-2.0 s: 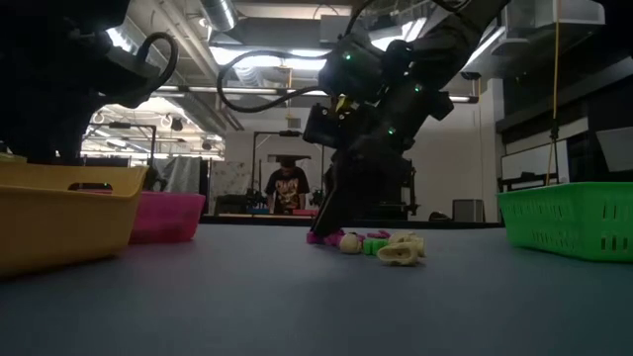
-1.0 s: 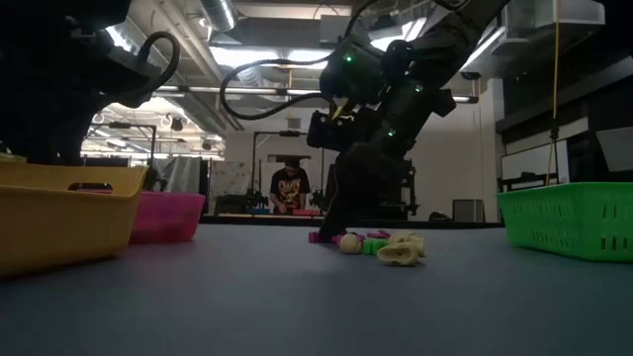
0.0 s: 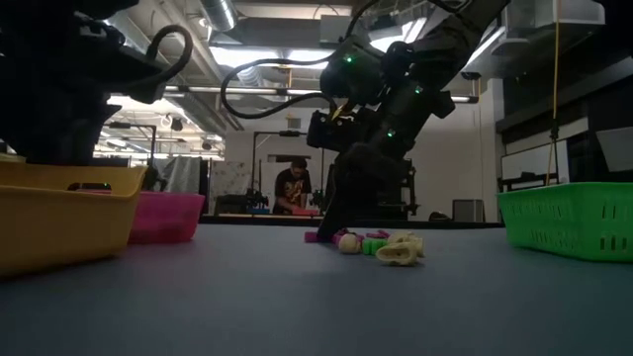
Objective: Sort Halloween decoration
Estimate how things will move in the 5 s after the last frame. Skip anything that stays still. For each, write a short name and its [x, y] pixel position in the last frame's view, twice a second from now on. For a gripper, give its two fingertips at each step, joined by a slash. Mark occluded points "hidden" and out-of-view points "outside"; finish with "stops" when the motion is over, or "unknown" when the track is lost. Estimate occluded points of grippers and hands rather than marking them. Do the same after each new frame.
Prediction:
purple toy figure: [318, 237] [294, 209] [261, 130] [255, 112] [257, 90] [257, 87] [255, 90] [206, 87] hidden hidden hidden
robot's left gripper: [80, 179]/[61, 192] [143, 130]/[133, 136] [221, 101]/[216, 100] [243, 96]/[241, 97] [245, 99]/[240, 101] [244, 100]/[241, 101] [242, 101]/[241, 101] [200, 108]/[198, 108] outside outside outside
robot's right gripper: [320, 241]/[320, 241] [298, 216]/[298, 218] [257, 112]/[255, 118] [254, 106]/[254, 113] [246, 84]/[247, 93] [245, 76]/[246, 85] [242, 85]/[243, 93] [239, 78]/[242, 105] [263, 125]/[268, 153] [305, 172]/[298, 185] [359, 216]/[335, 212]

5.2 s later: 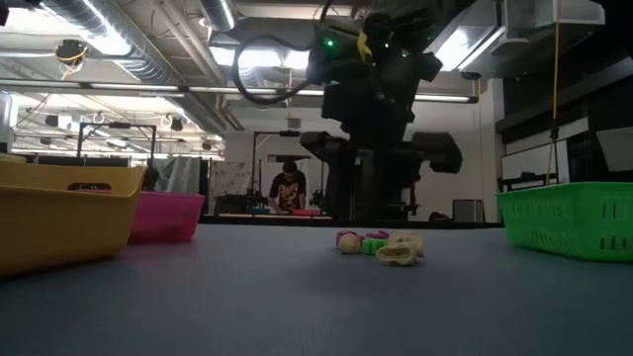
purple toy figure: [347, 238] [347, 238] [346, 238] [335, 226] [298, 178] [273, 134] [271, 90] [268, 63] [260, 55] [255, 50] [258, 55]
robot's left gripper: outside outside outside outside [57, 101]/[43, 73] [217, 106]/[220, 95] [263, 82]/[256, 77] [263, 81]/[255, 78] stops
robot's right gripper: [362, 224]/[336, 218] [358, 243]/[335, 233] [355, 242]/[349, 239] [353, 239]/[349, 238] [306, 189]/[304, 189] [286, 130]/[285, 134] [292, 106]/[292, 112] [274, 51]/[273, 58] [271, 55]/[270, 62] [269, 60]/[268, 67] [267, 63]/[267, 69]

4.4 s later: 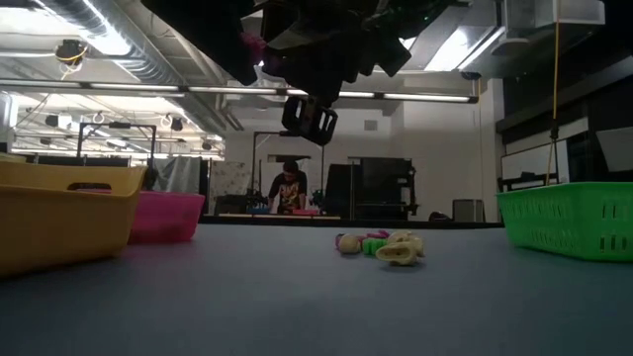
purple toy figure: [254, 48] [258, 54] [261, 59] [264, 64] [258, 63] [53, 71] hidden hidden hidden hidden hidden
robot's left gripper: [253, 80]/[253, 80] [256, 80]/[254, 79] [262, 79]/[255, 74] [259, 77]/[257, 77] [257, 77]/[256, 77] [78, 84]/[72, 80] outside outside outside outside outside
robot's right gripper: [269, 60]/[268, 67] [268, 61]/[268, 67] [266, 65]/[266, 72] [267, 64]/[267, 71] [266, 56]/[265, 77] [282, 111]/[282, 143] [304, 145]/[302, 169] [379, 170]/[363, 192] [412, 212]/[368, 207] [416, 222]/[373, 213] [423, 247]/[379, 236]

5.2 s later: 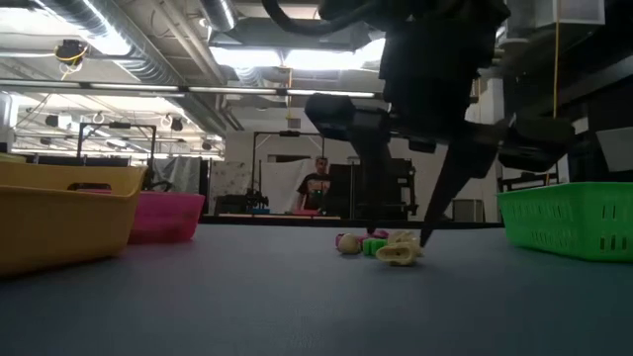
cream toy skull: [405, 244] [401, 245] [403, 246] [408, 224] [468, 180] [550, 158] hidden hidden hidden hidden hidden
robot's left gripper: outside outside outside outside outside outside outside [204, 60]/[205, 26] [375, 98]/[395, 83] [395, 209]/[415, 210] [392, 249]/[412, 255]
robot's right gripper: [416, 246]/[373, 234] [419, 270]/[375, 259] [416, 272]/[384, 264] [414, 259]/[389, 254] [467, 179]/[445, 181] [559, 153]/[534, 160] [607, 180]/[574, 187] [618, 173]/[567, 185] [621, 92]/[566, 112] outside/[611, 120] [601, 100]/[566, 110]

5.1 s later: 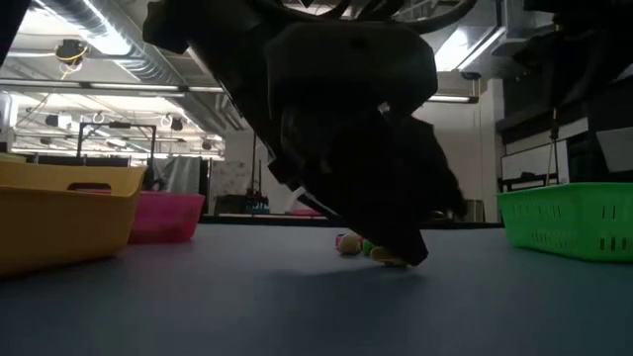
hollow cream toy: [391, 254] [391, 254] [391, 254] [389, 248] [368, 217] [395, 228] [412, 227] stops
robot's left gripper: [393, 249]/[412, 255] [386, 254]/[403, 261] [391, 256]/[396, 258] [392, 255]/[396, 256] [360, 174]/[362, 173] [287, 78]/[287, 74] [288, 78]/[288, 74] [293, 87]/[298, 74] [298, 91]/[304, 77] stops
robot's right gripper: [587, 99]/[554, 107] [562, 84]/[532, 94] [539, 63]/[510, 75] [539, 64]/[510, 76] [524, 47]/[497, 62] [513, 33]/[486, 49] [508, 39]/[482, 52] [450, 84]/[447, 82] [409, 142]/[414, 142] [412, 219]/[418, 217] [408, 222]/[416, 220]

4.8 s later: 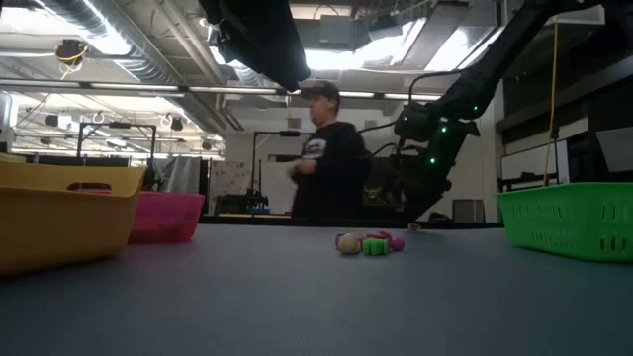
hollow cream toy: [413, 227] [413, 227] [413, 227] [411, 226] [390, 219] [345, 186] [316, 92] [306, 25] hidden hidden hidden
robot's left gripper: [298, 91]/[304, 77] [298, 91]/[304, 77] [298, 91]/[304, 77] [278, 57]/[282, 39] [264, 24]/[266, 4] [268, 29]/[269, 12] [287, 5]/outside outside outside outside outside
robot's right gripper: [405, 222]/[412, 219] [412, 228]/[419, 227] [414, 236]/[418, 235] [410, 234]/[412, 234] [395, 223]/[396, 224] [340, 198]/[340, 200] [295, 67]/[293, 72] [299, 30]/[296, 36] outside stops

